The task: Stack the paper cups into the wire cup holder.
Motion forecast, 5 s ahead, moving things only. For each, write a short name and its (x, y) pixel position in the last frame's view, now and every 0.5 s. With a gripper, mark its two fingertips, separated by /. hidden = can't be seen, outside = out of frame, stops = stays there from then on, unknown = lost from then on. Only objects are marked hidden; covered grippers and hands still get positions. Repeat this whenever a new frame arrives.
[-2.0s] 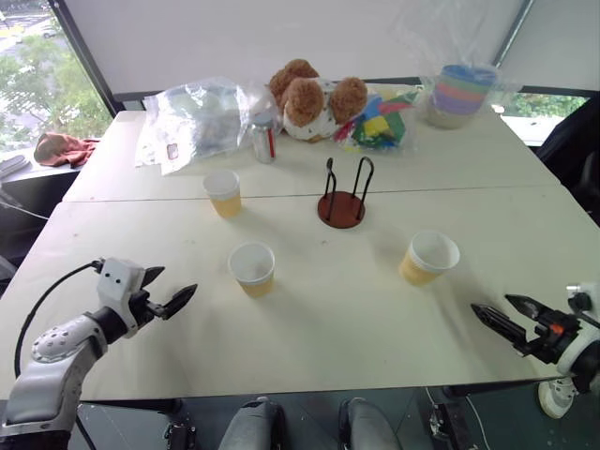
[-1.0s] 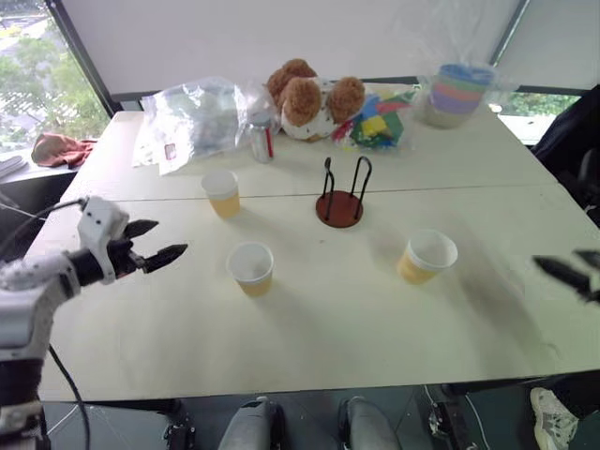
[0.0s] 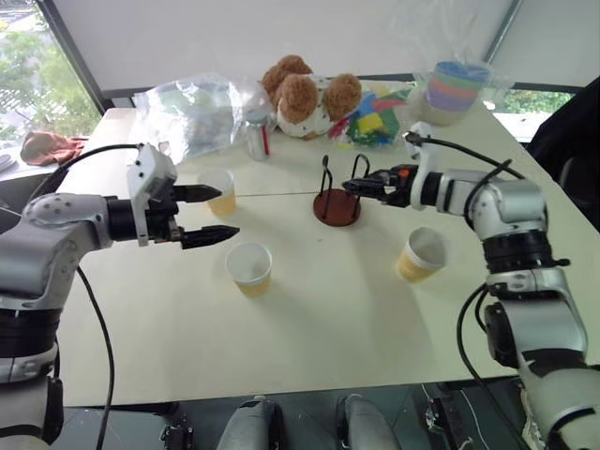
wire cup holder with wooden base: (340, 195) (337, 196) (331, 215) (334, 223) (337, 232) stops
yellow and white paper cup: (425, 255) (425, 255) (425, 255) (425, 255) (425, 255) (426, 257) (415, 211) (379, 158) (350, 199) (338, 226) (340, 226)
left gripper: (222, 192)/(240, 230) (221, 190)/(240, 227) (228, 188)/(246, 225) (241, 187)/(256, 223) (253, 187)/(265, 222) (273, 202)/(277, 247) (265, 207)/(270, 251) (244, 208)/(254, 247) (245, 208)/(255, 248) (249, 212)/(253, 256) (247, 252)/(232, 305)
right gripper: (352, 181)/(341, 185) (350, 181)/(343, 183) (347, 200)/(339, 206) (379, 213)/(361, 234) (411, 226)/(383, 262) (421, 250)/(406, 273) (420, 214)/(407, 228) (388, 161)/(377, 179) (358, 186)/(355, 202) (349, 198)/(353, 214) (356, 247)/(358, 264)

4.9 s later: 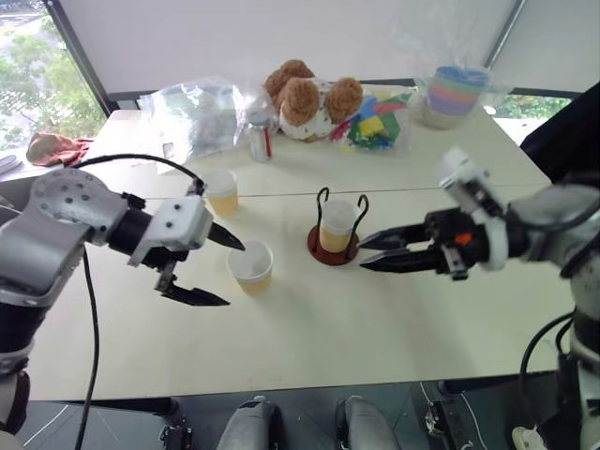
wire cup holder with wooden base: (337, 232) (342, 232) (342, 232) (349, 232) stops
yellow and white paper cup: (338, 226) (344, 226) (344, 226) (351, 227) stops
yellow and white paper cup: (250, 269) (256, 266) (260, 257) (329, 154) (353, 185) (353, 219) stops
yellow and white paper cup: (221, 193) (228, 191) (228, 191) (234, 189) (234, 189) (234, 189) (234, 189) (234, 189) (234, 189) (230, 181) (364, 115)
left gripper: (246, 249)/(231, 304) (254, 264)/(235, 309) (254, 264)/(256, 273) (323, 156)/(327, 170) (351, 180)/(351, 196) (365, 182)/(352, 211) (243, 135)/(247, 165) (230, 159)/(235, 185) (236, 177)/(240, 196) (233, 188)/(235, 196) (347, 112)/(360, 140)
right gripper: (355, 246)/(359, 264) (360, 250)/(354, 264) (372, 257)/(367, 270) (442, 220)/(433, 229) (457, 225)/(445, 234) (460, 229)/(448, 237) (371, 214)/(364, 230) (360, 225)/(352, 239) (369, 219)/(361, 231) (377, 216)/(367, 226) (445, 225)/(436, 237)

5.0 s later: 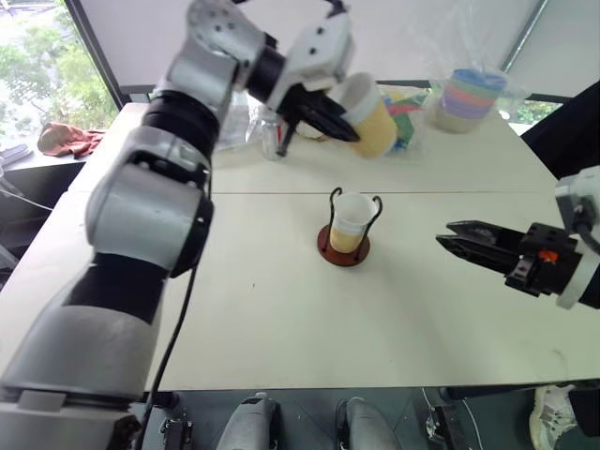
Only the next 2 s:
yellow and white paper cup: (364, 115) (352, 166) (352, 184) (351, 202) (351, 213)
left gripper: (347, 112)/(360, 140) (344, 165)/(348, 187) (318, 161)/(323, 180) (292, 156)/(298, 174) (265, 195)/(276, 206)
right gripper: (445, 225)/(436, 237) (439, 247)/(427, 258) (446, 237)/(433, 244) (452, 227)/(439, 230) (465, 217)/(451, 219)

